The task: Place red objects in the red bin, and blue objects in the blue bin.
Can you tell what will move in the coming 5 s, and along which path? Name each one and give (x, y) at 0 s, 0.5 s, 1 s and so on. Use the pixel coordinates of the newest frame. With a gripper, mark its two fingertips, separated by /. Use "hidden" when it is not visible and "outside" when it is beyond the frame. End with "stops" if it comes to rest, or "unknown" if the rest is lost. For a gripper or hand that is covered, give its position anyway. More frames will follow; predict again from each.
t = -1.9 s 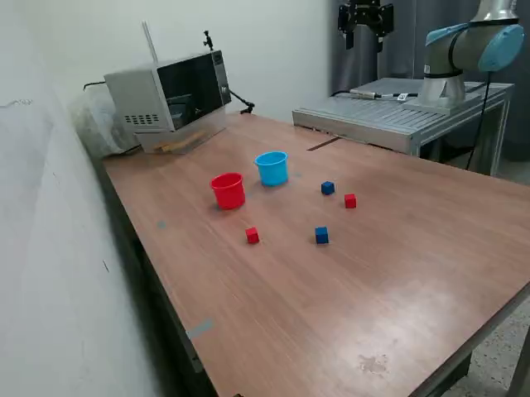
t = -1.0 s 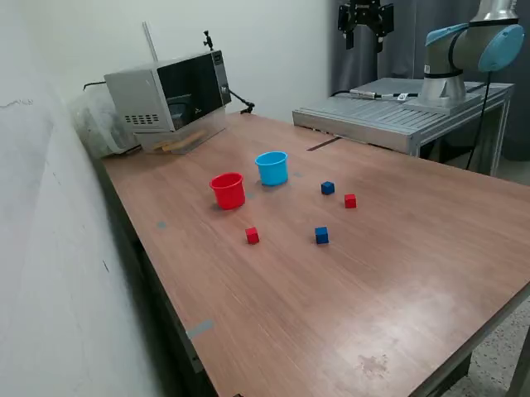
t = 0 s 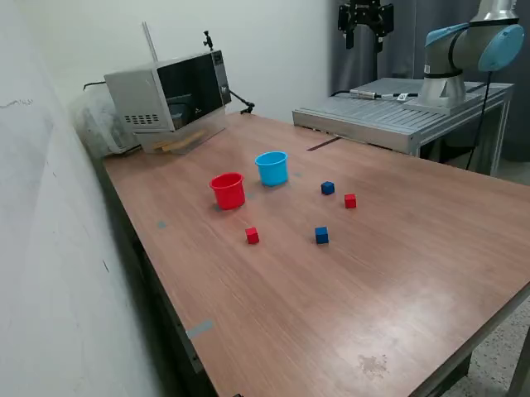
blue cube: (328, 188) (328, 188) (328, 188) (328, 188) (328, 188) (328, 188) (328, 188) (328, 188) (327, 187) (323, 181) (308, 156)
gripper: (351, 48)/(377, 52) (350, 47)/(378, 50) (345, 68)/(373, 67) (330, 124)/(354, 127) (321, 149)/(343, 155) (321, 167)/(343, 174) (320, 176)/(343, 184) (325, 185)/(325, 185) (324, 185)/(324, 185) (322, 181)/(322, 181) (307, 158)/(307, 158)

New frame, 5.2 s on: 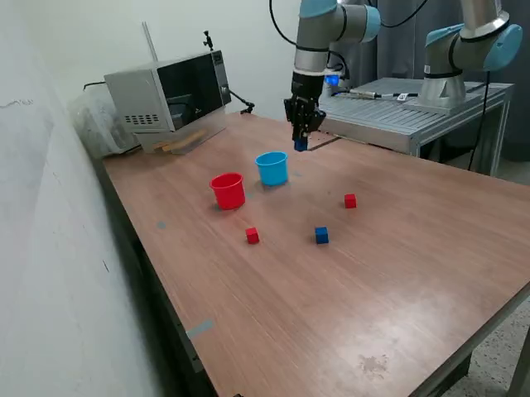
blue cube: (301, 144) (281, 119) (270, 130) (269, 136) hidden hidden hidden hidden hidden hidden hidden
gripper: (299, 142)/(299, 142) (279, 117)/(279, 117) (266, 129)/(266, 129) (268, 135)/(268, 135) (268, 130)/(285, 141) (311, 133)/(338, 141) (361, 127)/(394, 132) (383, 123)/(419, 127) (390, 126)/(428, 125) (358, 147)/(396, 144) (341, 177)/(378, 172)

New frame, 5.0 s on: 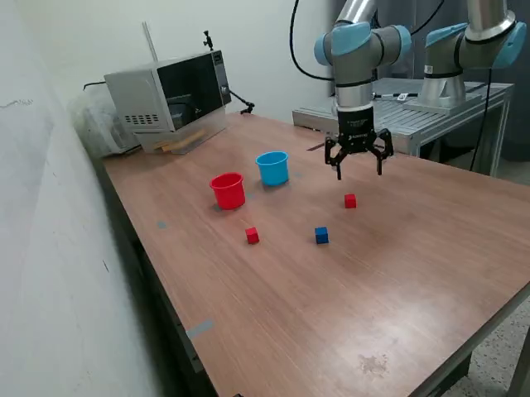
red cube: (350, 201) (350, 201) (351, 201) (348, 196) (312, 173) (260, 152) (230, 155) (218, 158) hidden hidden hidden
gripper: (341, 177)/(378, 172) (339, 195)/(375, 190) (347, 202)/(364, 199) (352, 202)/(352, 202) (315, 175)/(315, 175) (260, 154)/(260, 154) (228, 156)/(228, 156) (216, 162)/(216, 162) (213, 161)/(224, 168) (215, 161)/(236, 173) (252, 169)/(271, 179)

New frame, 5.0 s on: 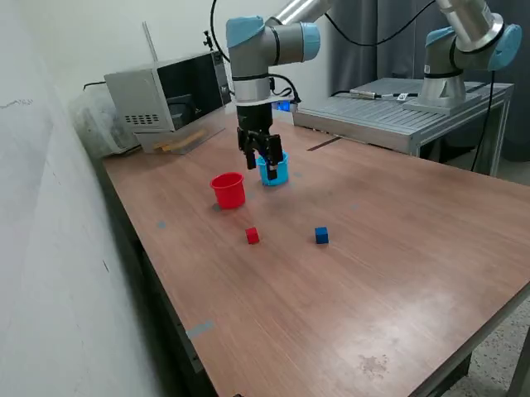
red cube: (252, 236) (252, 236) (252, 236) (252, 236) (252, 236) (252, 236) (253, 236) (245, 209) (238, 176) (234, 158) (231, 159)
gripper: (252, 169)/(271, 179) (264, 183)/(284, 194) (264, 203)/(279, 220) (253, 213)/(263, 231) (246, 219)/(254, 237) (249, 231)/(253, 240) (251, 238)/(251, 238) (242, 216)/(242, 216) (236, 174)/(236, 174) (232, 158)/(232, 158) (230, 163)/(230, 163)

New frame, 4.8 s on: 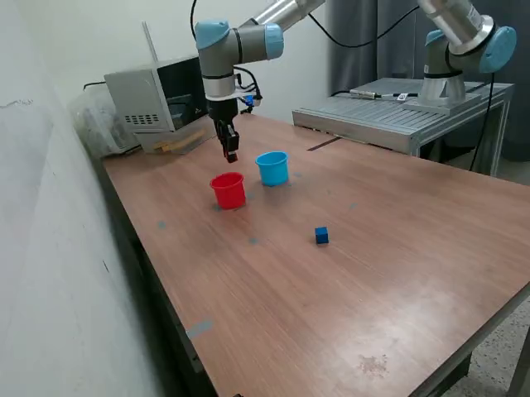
red cube: (231, 156) (232, 163) (228, 165) (224, 166) hidden hidden hidden hidden hidden hidden hidden
gripper: (230, 159)/(230, 159) (230, 166)/(230, 166) (225, 168)/(225, 168) (222, 170)/(222, 170) (218, 160)/(232, 174) (230, 157)/(257, 166) (266, 151)/(304, 150) (330, 169)/(370, 160) (345, 211)/(385, 198) (325, 228)/(365, 216) (311, 229)/(350, 219)

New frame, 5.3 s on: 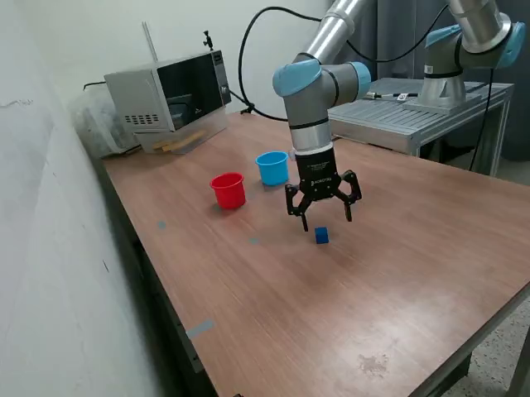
blue cube: (321, 235) (321, 235) (321, 235) (312, 223) (298, 197) (284, 155) (278, 148) (273, 143) (270, 147) hidden hidden
gripper: (308, 229)/(348, 220) (309, 233)/(349, 225) (318, 236)/(336, 232) (315, 233)/(315, 233) (297, 196)/(297, 196) (285, 151)/(285, 151) (277, 140)/(277, 140) (272, 145)/(272, 145) (268, 147)/(268, 147) (260, 141)/(282, 147) (294, 128)/(319, 134)

